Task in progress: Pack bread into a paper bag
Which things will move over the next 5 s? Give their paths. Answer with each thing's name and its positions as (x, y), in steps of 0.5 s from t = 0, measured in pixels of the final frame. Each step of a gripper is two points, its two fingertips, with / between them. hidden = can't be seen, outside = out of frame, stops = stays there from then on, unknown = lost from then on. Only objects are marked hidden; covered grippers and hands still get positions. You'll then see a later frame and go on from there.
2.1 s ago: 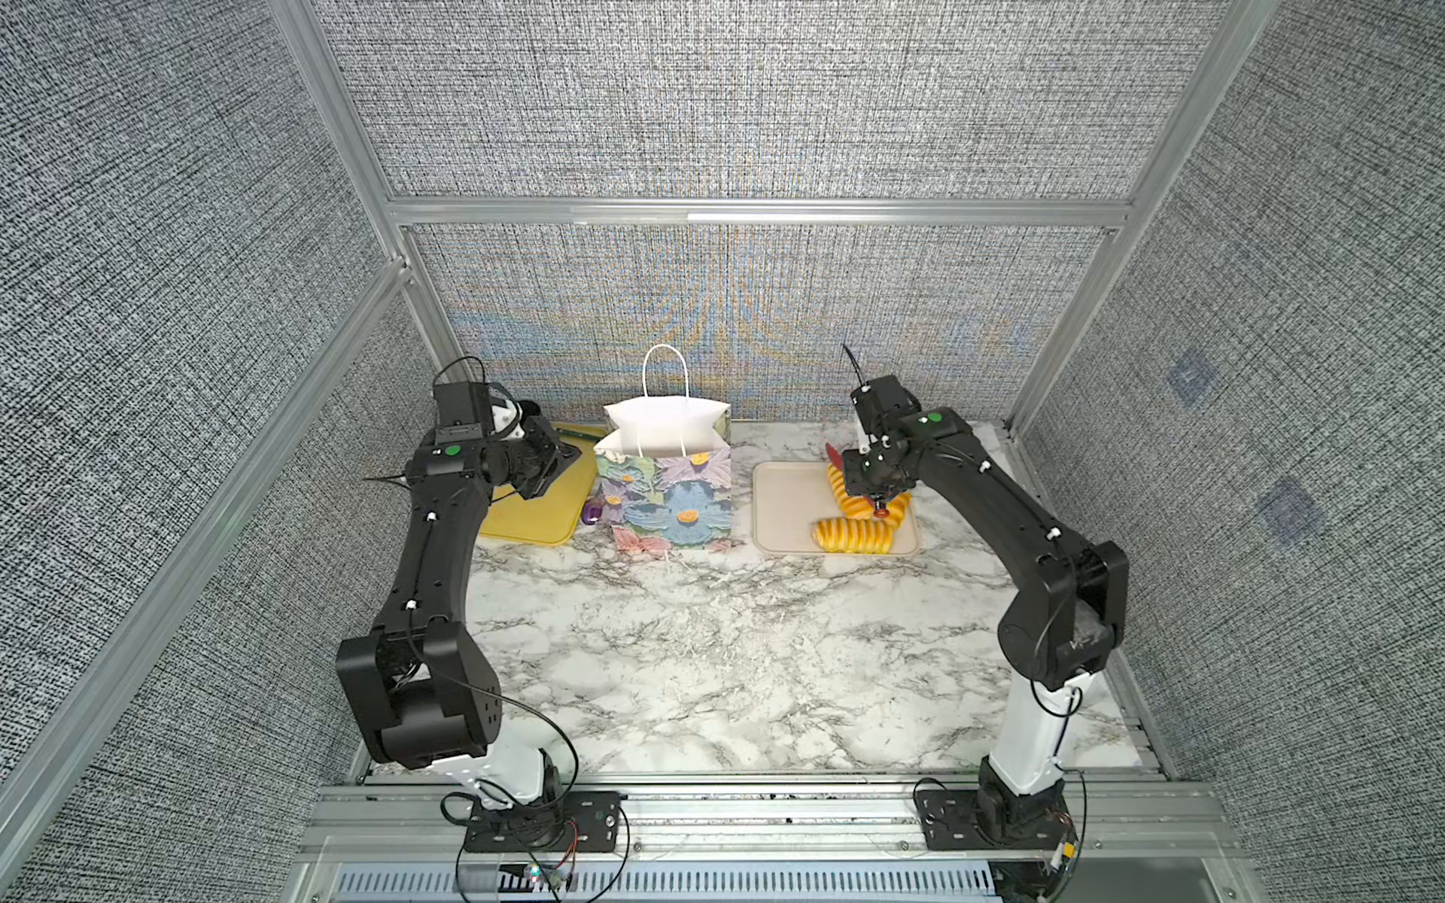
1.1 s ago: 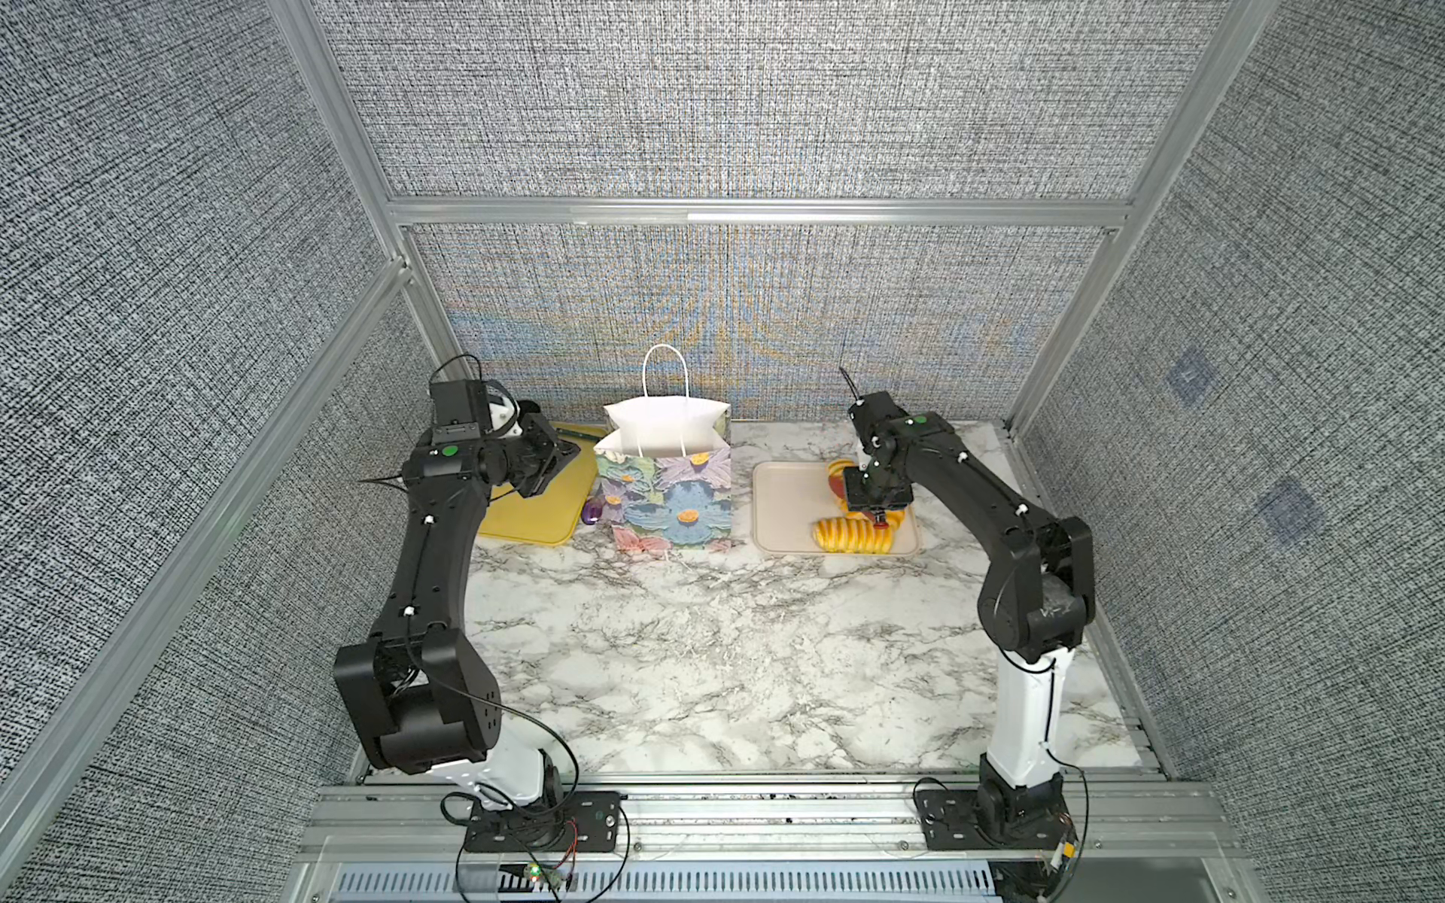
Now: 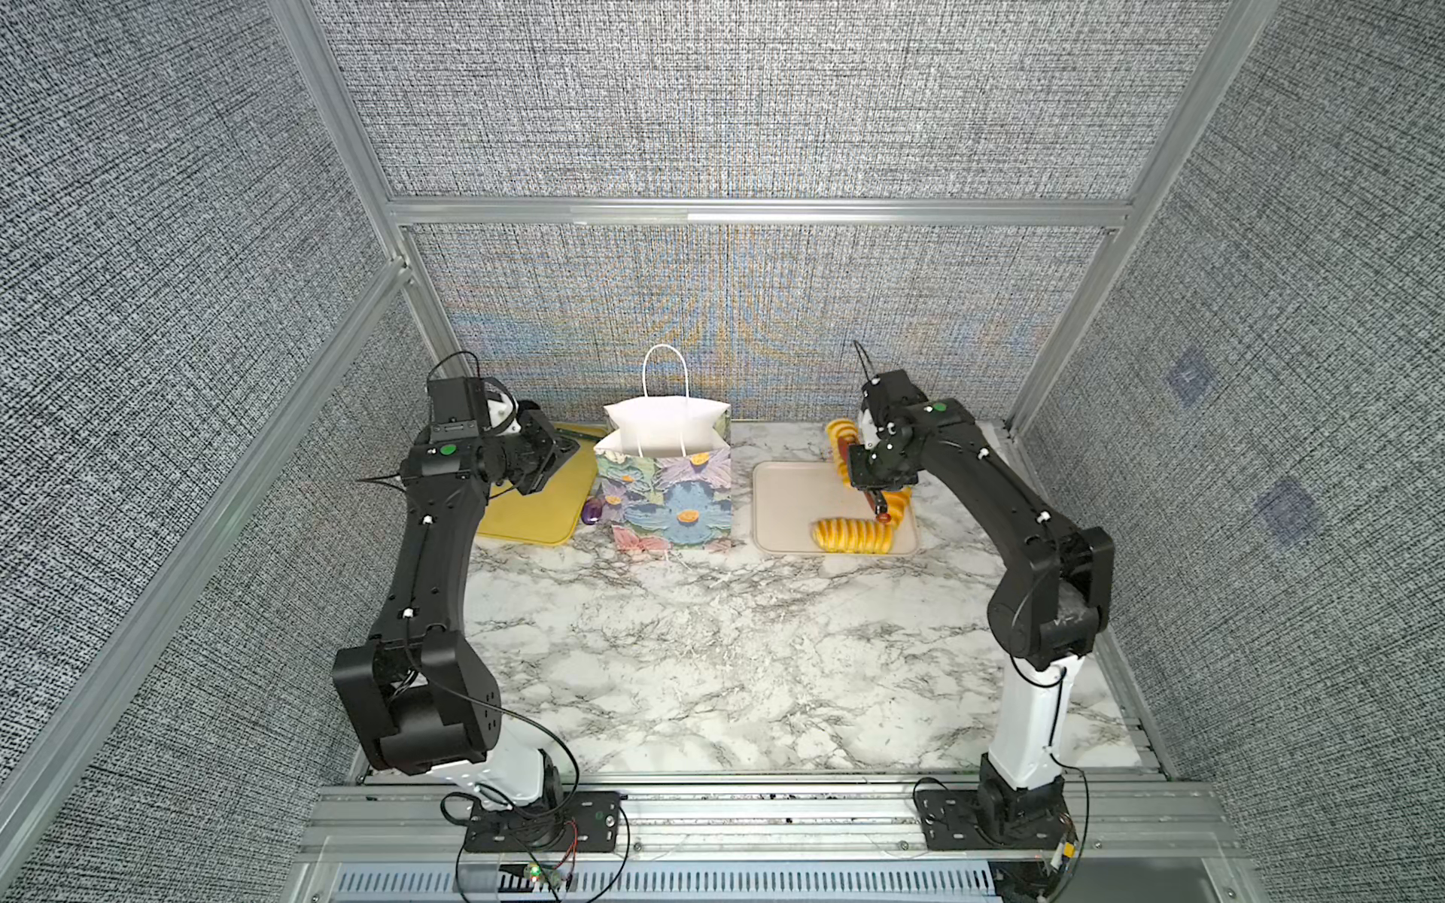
red-tipped tongs: (865, 479) (847, 445) (794, 422) (742, 425) (728, 436) (726, 436) (729, 432) (726, 438) (728, 436) (788, 415) (894, 440)
ridged bread roll: (849, 454) (821, 403) (751, 368) (691, 381) (674, 404) (670, 401) (669, 400) hidden hidden hidden hidden
robot's right gripper: (857, 482)/(871, 482) (841, 445)/(855, 444) (787, 430)/(801, 425) (737, 433)/(750, 426) (723, 451)/(740, 441) (721, 447)/(738, 437) (719, 443)/(737, 432) (714, 453)/(731, 442) (712, 452)/(734, 438) (774, 420)/(800, 410) (885, 450)/(914, 450)

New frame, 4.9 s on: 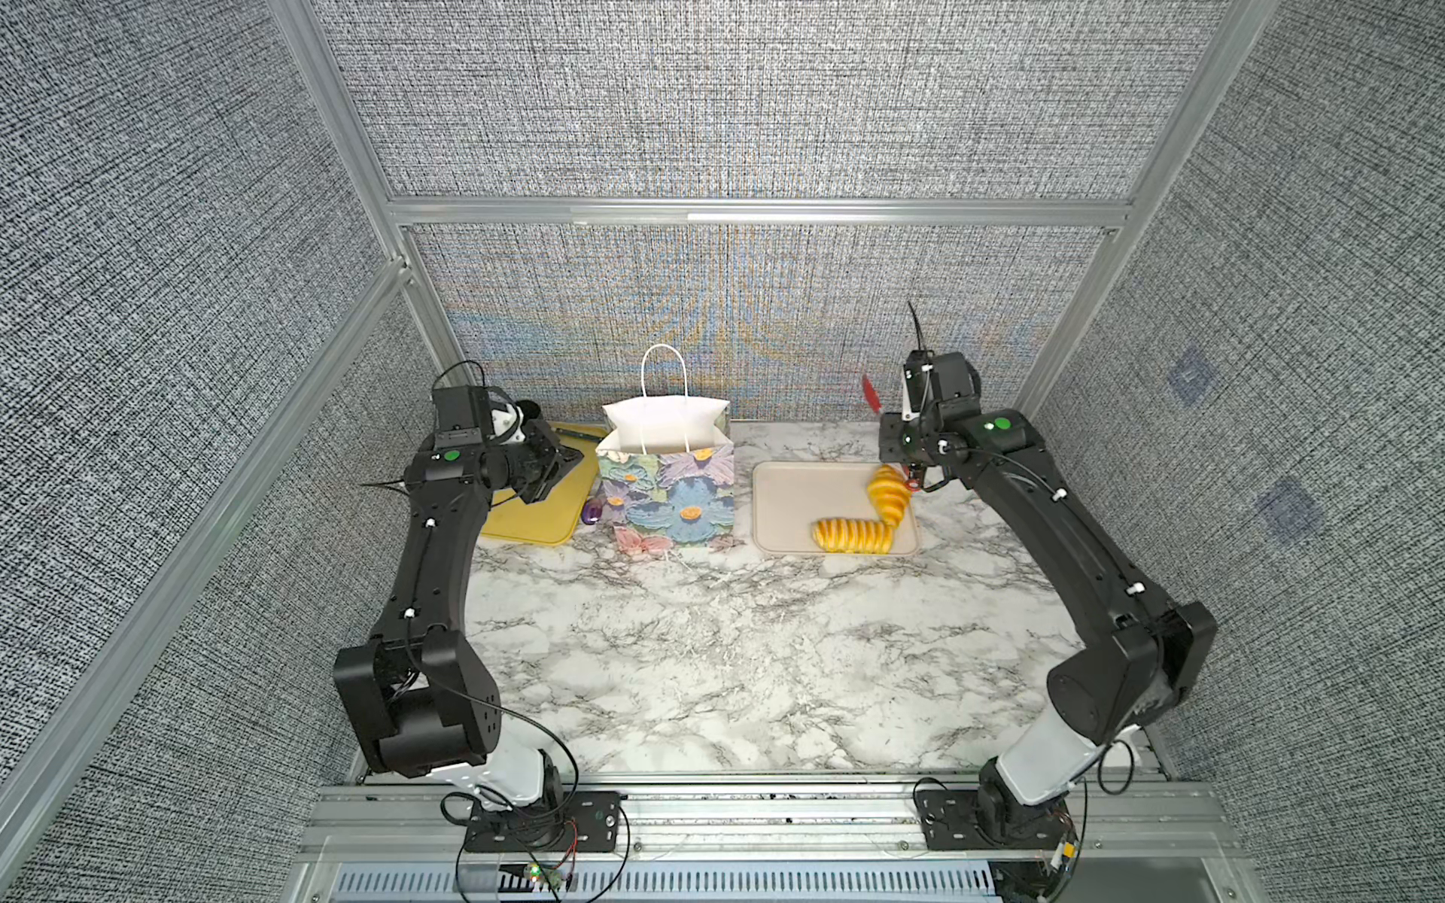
red-tipped tongs: (894, 431) (894, 475) (892, 496) (892, 503) (896, 511) (901, 502) (890, 452) (838, 415) (770, 412) (738, 422) (727, 433)
golden croissant: (890, 497) (890, 497) (890, 497) (890, 497) (890, 493) (890, 481) (869, 428) (795, 366) (714, 362) (680, 374) (671, 386)
robot's right gripper: (883, 435)/(912, 435) (883, 486)/(911, 487) (883, 503)/(914, 507) (883, 511)/(913, 514) (888, 517)/(911, 520) (896, 513)/(913, 516) (889, 455)/(905, 457) (830, 420)/(845, 417) (763, 420)/(776, 414) (731, 432)/(743, 425) (724, 445)/(739, 437)

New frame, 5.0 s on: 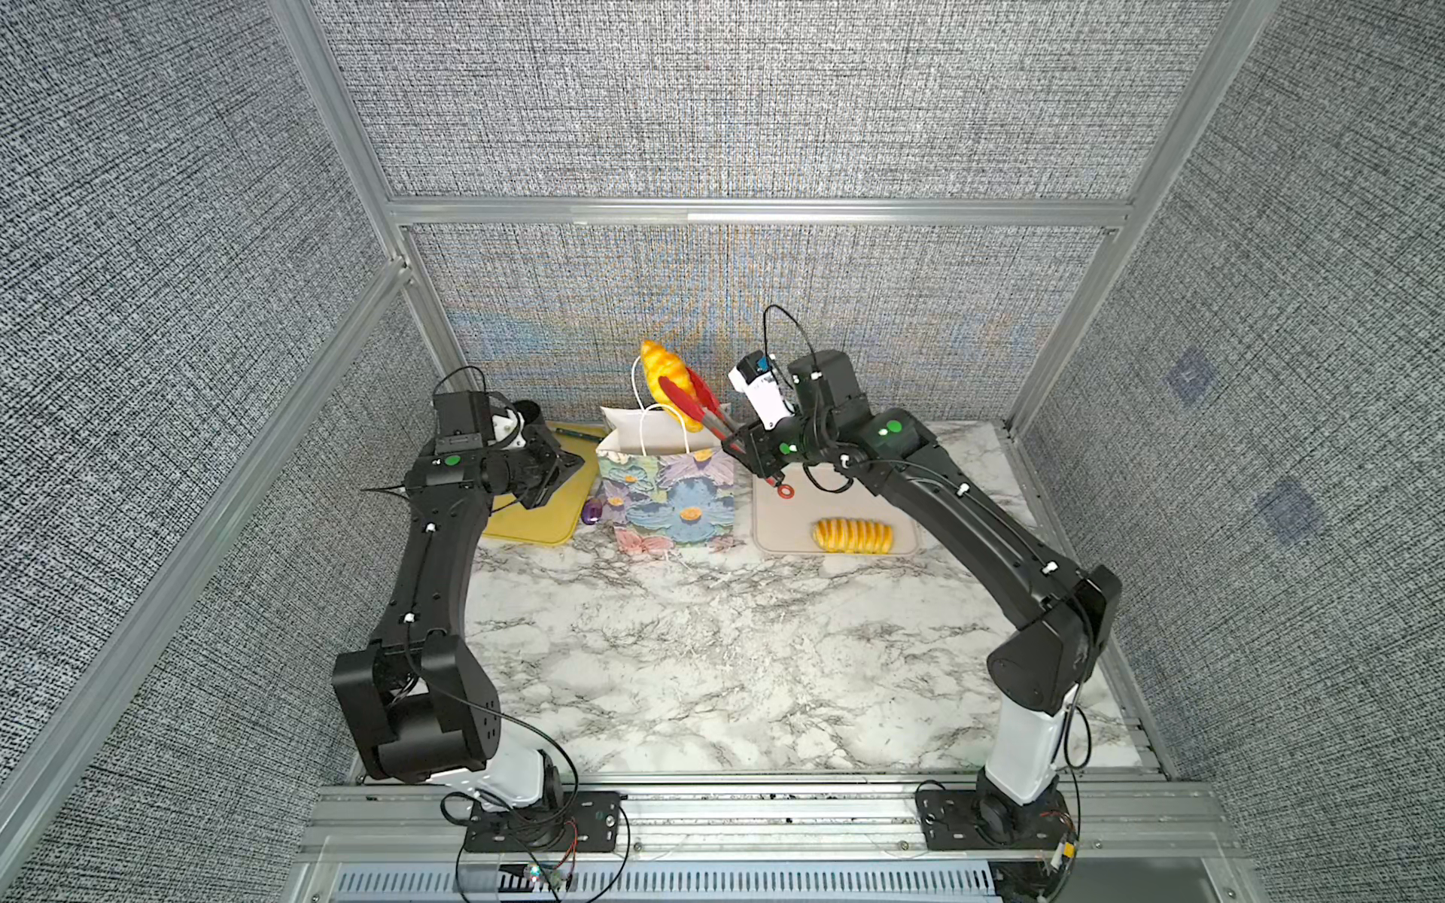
red-tipped tongs: (727, 433) (731, 431) (731, 429) (748, 425) (796, 464) (857, 518) (893, 545) (885, 552) (864, 553) (847, 553) (851, 517)
robot's right gripper: (724, 445)/(739, 437) (725, 444)/(745, 433) (726, 442)/(747, 430) (729, 442)/(752, 429) (822, 438)/(850, 434) (854, 526)/(882, 524) (880, 560)/(911, 558) (889, 565)/(920, 564) (851, 564)/(870, 562) (832, 569)/(849, 567) (839, 525)/(855, 525)

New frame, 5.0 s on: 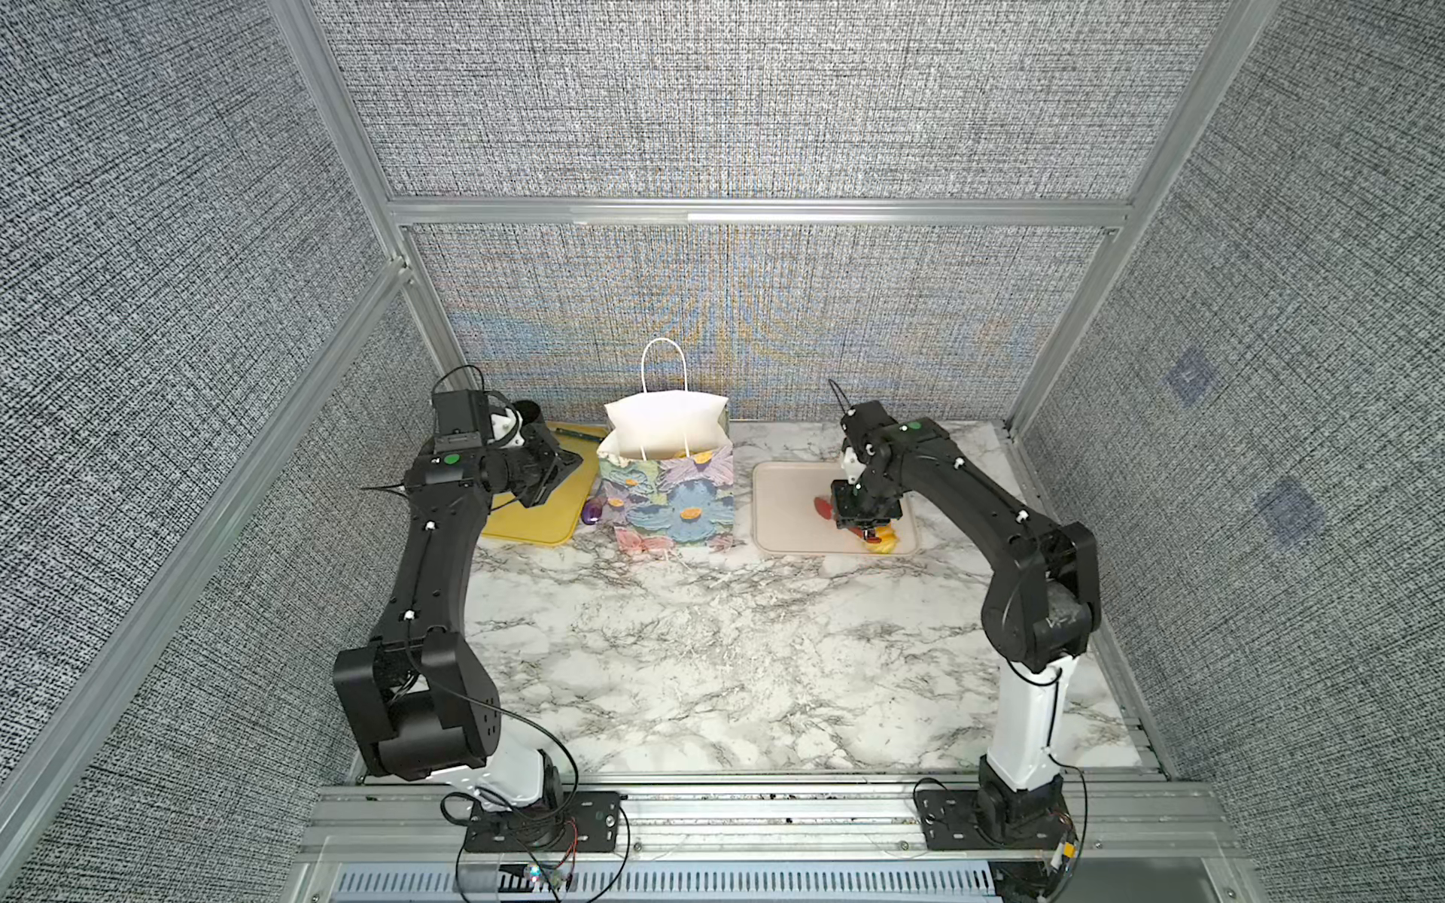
red-tipped tongs: (851, 517) (873, 508) (889, 520) (886, 526) (885, 537) (868, 483) (829, 434) (757, 429) (736, 436) stops
ridged bread roll: (867, 526) (869, 523) (868, 520) (869, 519) (869, 514) (845, 447) (794, 387) (704, 371) (682, 382) (664, 425) (648, 456)
robot's right gripper: (839, 525)/(855, 525) (856, 485)/(877, 485) (884, 533)/(908, 531) (878, 535)/(905, 532) (877, 550)/(899, 548) (879, 498)/(897, 497) (819, 433)/(838, 429) (751, 435)/(768, 426) (732, 444)/(749, 433) stops

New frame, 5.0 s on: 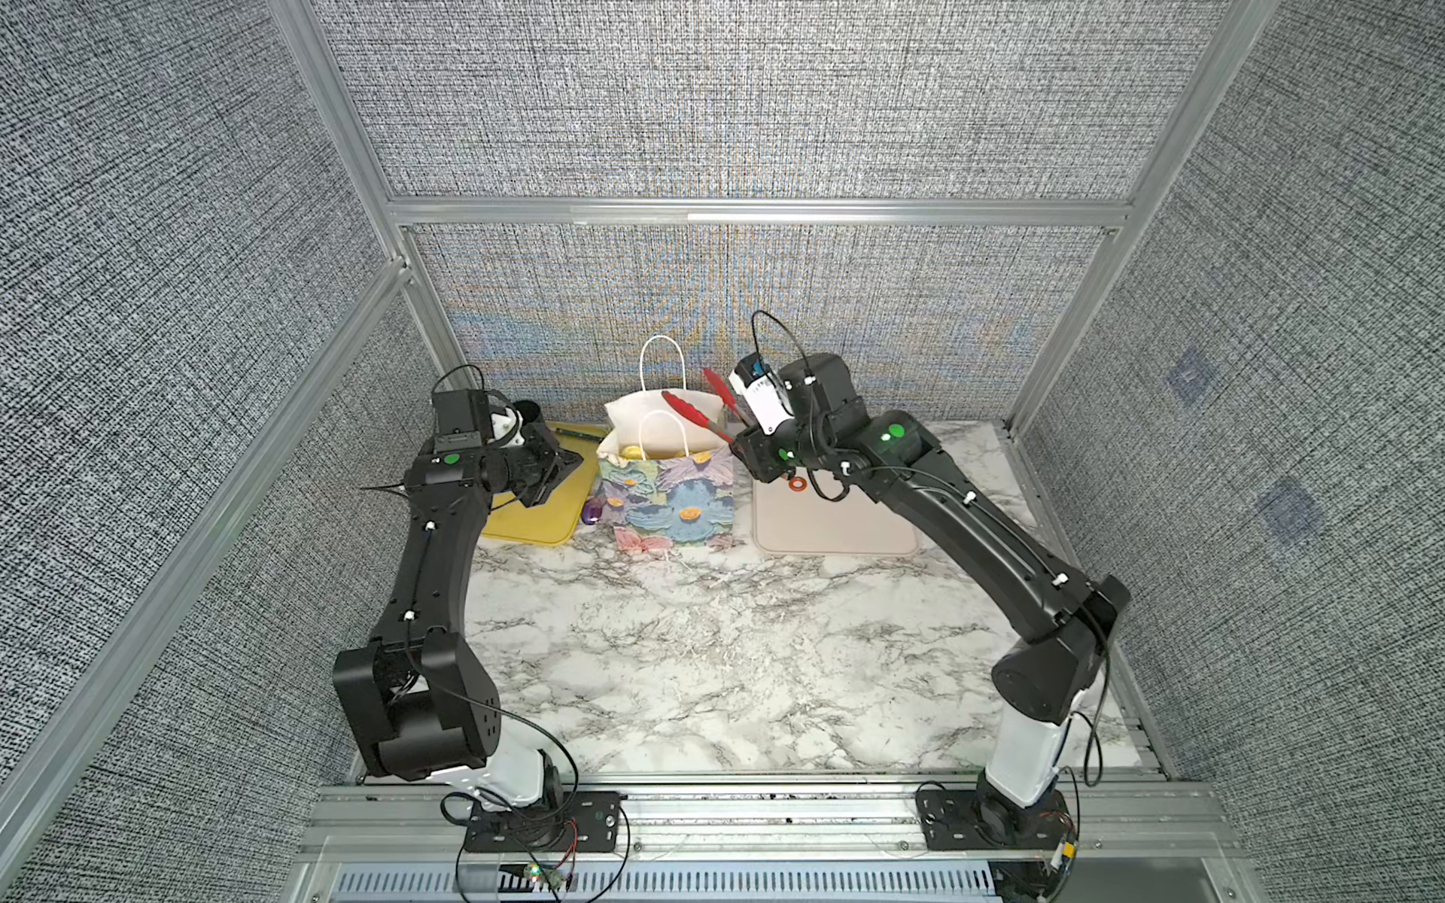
red-tipped tongs: (738, 431) (835, 415) (876, 485) (892, 526) (883, 501) (892, 503) (898, 503) (888, 509) (876, 515) (868, 524) (867, 532)
robot's left gripper: (581, 458)/(581, 458) (578, 452)/(578, 451) (566, 470)/(566, 469) (541, 483)/(541, 482) (530, 482)/(531, 482) (521, 488)/(522, 487) (508, 489)/(510, 489) (500, 507)/(501, 506) (494, 499)/(495, 498) (496, 497)/(498, 496) (474, 507)/(514, 486)
robot's right gripper: (732, 446)/(756, 431) (821, 425)/(843, 419) (865, 492)/(882, 490) (879, 531)/(897, 531) (870, 506)/(888, 506) (882, 510)/(899, 510) (889, 506)/(907, 506) (867, 524)/(884, 524) (864, 520)/(881, 520) (860, 535)/(881, 536) (853, 542)/(889, 542)

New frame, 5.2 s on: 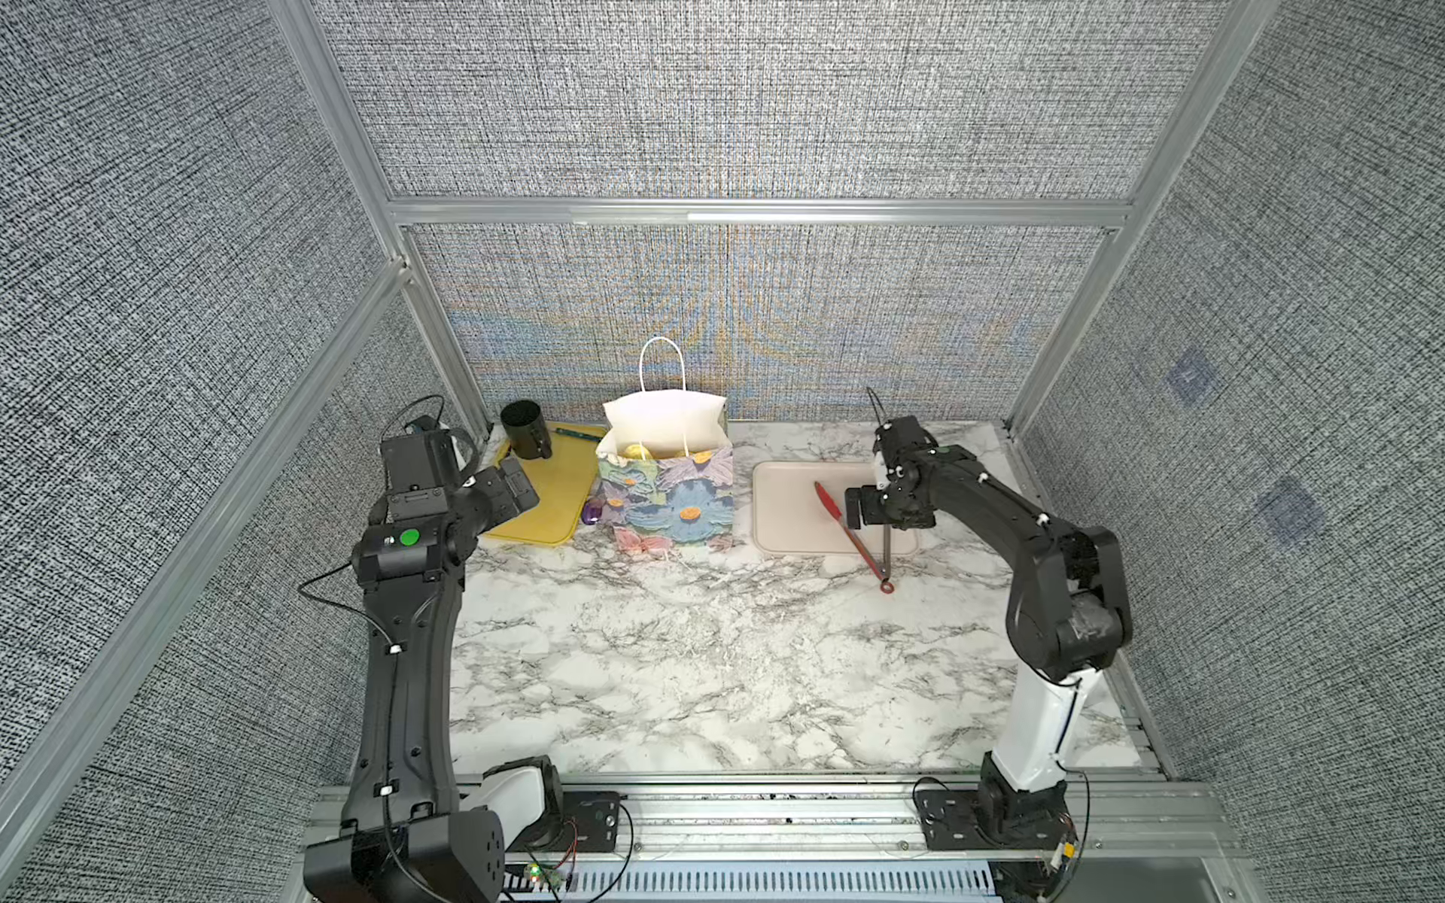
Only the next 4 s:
robot's left gripper: (460, 508)/(522, 476) (461, 518)/(522, 486) (502, 516)/(560, 500) (504, 557)/(560, 542) (527, 548)/(578, 539) (552, 537)/(603, 539) stops
robot's right gripper: (850, 521)/(901, 521) (892, 499)/(951, 506) (942, 485)/(1008, 494) (948, 547)/(1008, 557) (932, 547)/(988, 551) (916, 547)/(969, 544) stops

